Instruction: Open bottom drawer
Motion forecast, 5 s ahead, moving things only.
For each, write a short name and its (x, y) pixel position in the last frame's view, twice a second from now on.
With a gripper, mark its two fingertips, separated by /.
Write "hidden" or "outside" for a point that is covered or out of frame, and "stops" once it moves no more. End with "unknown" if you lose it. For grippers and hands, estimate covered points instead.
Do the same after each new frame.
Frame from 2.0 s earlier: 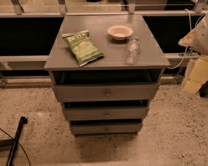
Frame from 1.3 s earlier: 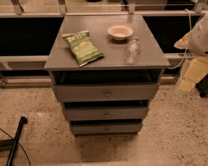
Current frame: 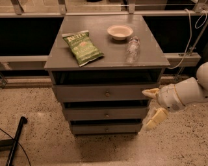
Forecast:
robot gripper with yellow fingers: (142, 92)/(146, 129) (134, 107)/(131, 144) (132, 110)/(126, 148) (129, 112)/(123, 147) (129, 117)/(123, 149) (128, 117)/(124, 149) (131, 116)/(130, 147) (131, 116)/(130, 146) (130, 116)/(132, 146) (131, 119)/(134, 148) (133, 120)/(137, 148)

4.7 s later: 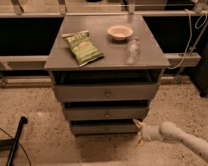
robot gripper with yellow fingers: (133, 119)/(136, 148) (133, 121)/(137, 149) (130, 123)/(135, 150) (129, 125)/(134, 150) (129, 123)/(133, 148) (129, 120)/(133, 145) (127, 119)/(131, 144) (125, 120)/(129, 144) (124, 121)/(127, 141) (123, 122)/(125, 138) (121, 124)/(124, 138)

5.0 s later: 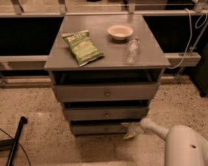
robot gripper with yellow fingers: (121, 124)/(124, 138) (122, 122)/(124, 140) (122, 120)/(125, 141) (123, 119)/(126, 142) (122, 120)/(124, 138) (121, 121)/(122, 133) (121, 125)/(122, 134) (121, 128)/(122, 136) (121, 126)/(122, 136) (121, 124)/(124, 141) (122, 122)/(126, 147)

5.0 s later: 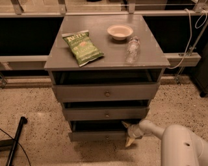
grey wooden drawer with round knob: (106, 131) (106, 132) (106, 133) (106, 135) stops
robot gripper with yellow fingers: (122, 122)/(126, 147) (122, 127)/(124, 144) (122, 133)/(123, 142) (122, 136)/(123, 145) (121, 135)/(123, 148) (120, 128)/(126, 153) (120, 126)/(127, 154) (119, 127)/(126, 152) (121, 129)/(125, 144) (122, 131)/(124, 138) (123, 133)/(123, 135)

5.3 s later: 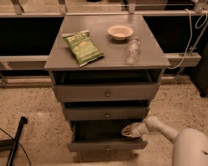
robot gripper with yellow fingers: (122, 132)/(123, 134) (123, 131)/(123, 133) (124, 132)/(124, 134) (124, 134)/(124, 136) (123, 137)/(124, 138) (122, 138)/(123, 140) (122, 140)/(123, 142) (122, 141)/(123, 143) (122, 142)/(123, 144) (123, 142)/(123, 144) (124, 139)/(124, 141)

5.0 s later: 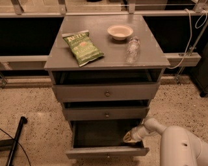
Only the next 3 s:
robot gripper with yellow fingers: (124, 139)/(124, 141) (124, 140)/(125, 142) (124, 142)/(125, 144) (125, 145)/(126, 147) (125, 148)/(126, 151) (127, 147)/(127, 149) (129, 140)/(130, 142)

